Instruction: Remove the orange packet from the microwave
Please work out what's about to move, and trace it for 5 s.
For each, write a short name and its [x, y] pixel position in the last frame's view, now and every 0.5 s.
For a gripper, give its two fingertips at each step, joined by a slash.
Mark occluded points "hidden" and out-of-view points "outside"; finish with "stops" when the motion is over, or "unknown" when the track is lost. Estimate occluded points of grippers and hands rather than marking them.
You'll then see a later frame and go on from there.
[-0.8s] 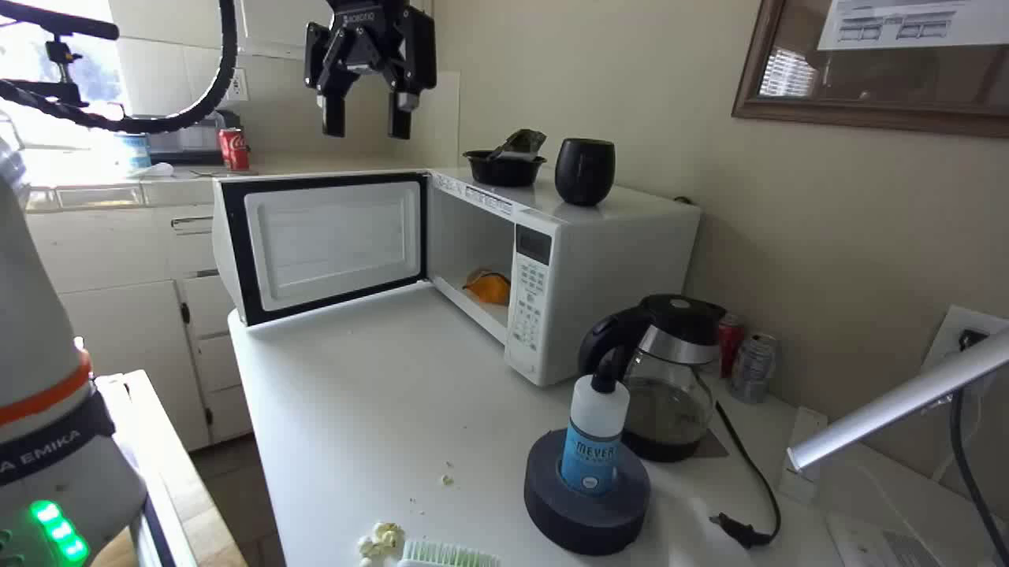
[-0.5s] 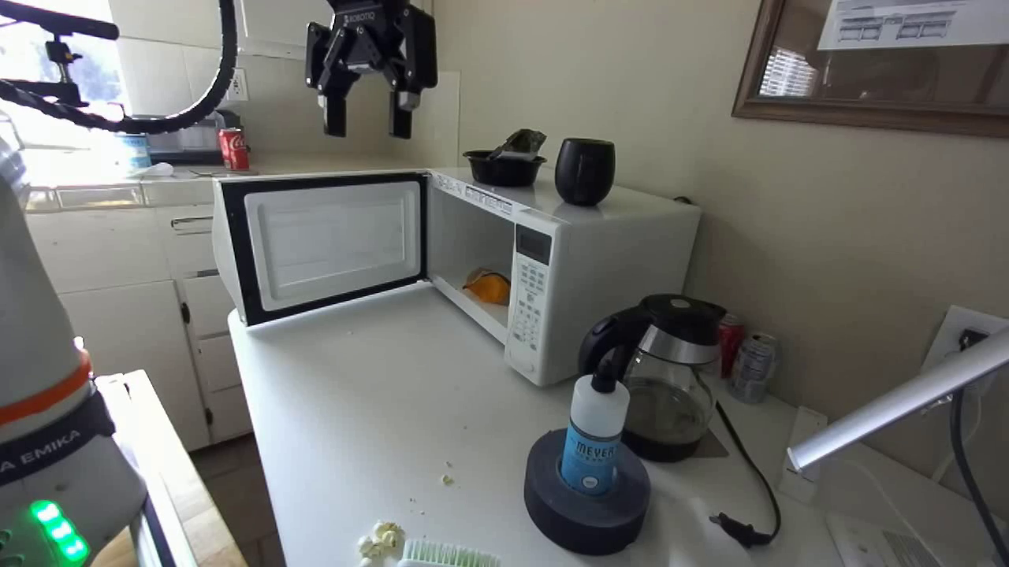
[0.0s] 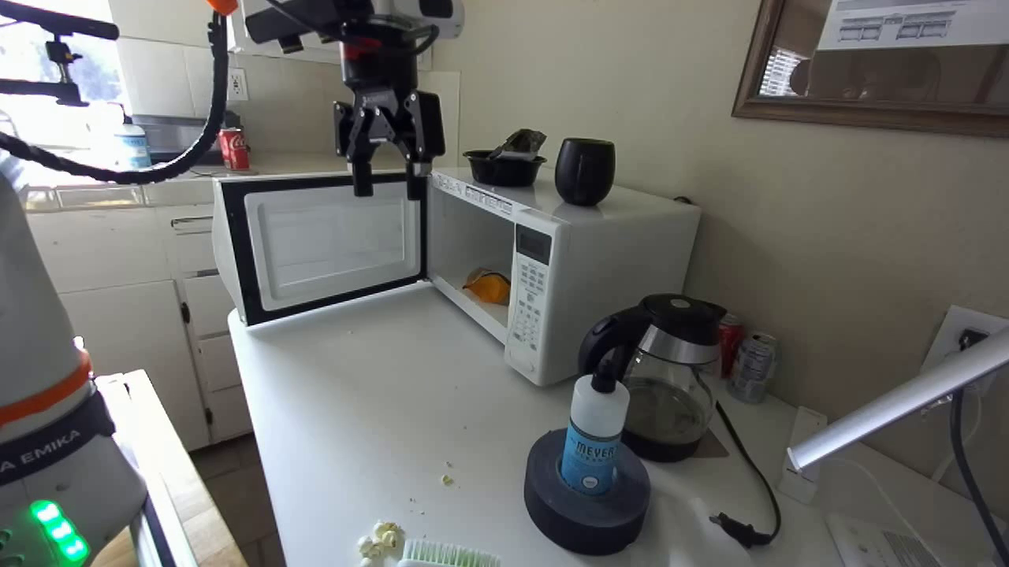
gripper: [418, 201]/[368, 198] [415, 245]/[373, 242] [419, 242]/[376, 238] [439, 259]/[400, 249] [437, 284]/[400, 275] [431, 298]/[394, 288] [441, 276]/[411, 261] [475, 275]/[447, 258] [488, 282]/[461, 264] [490, 285]/[472, 273] [485, 282]/[483, 281]

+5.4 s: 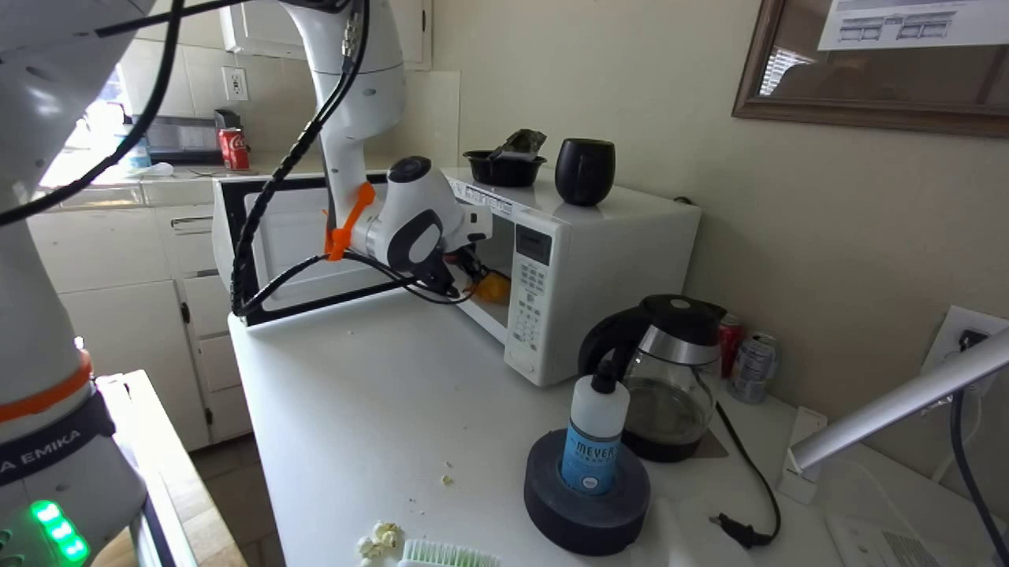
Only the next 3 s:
orange snack packet: [497, 288] [474, 272] [461, 276] [449, 282] [439, 294] [441, 324] [459, 356]
gripper: [477, 280]/[477, 280] [452, 264]/[452, 264] [431, 264]/[430, 264] [432, 268]/[431, 268] [403, 280]/[402, 279] [397, 305]/[397, 304] [423, 334]/[423, 333]

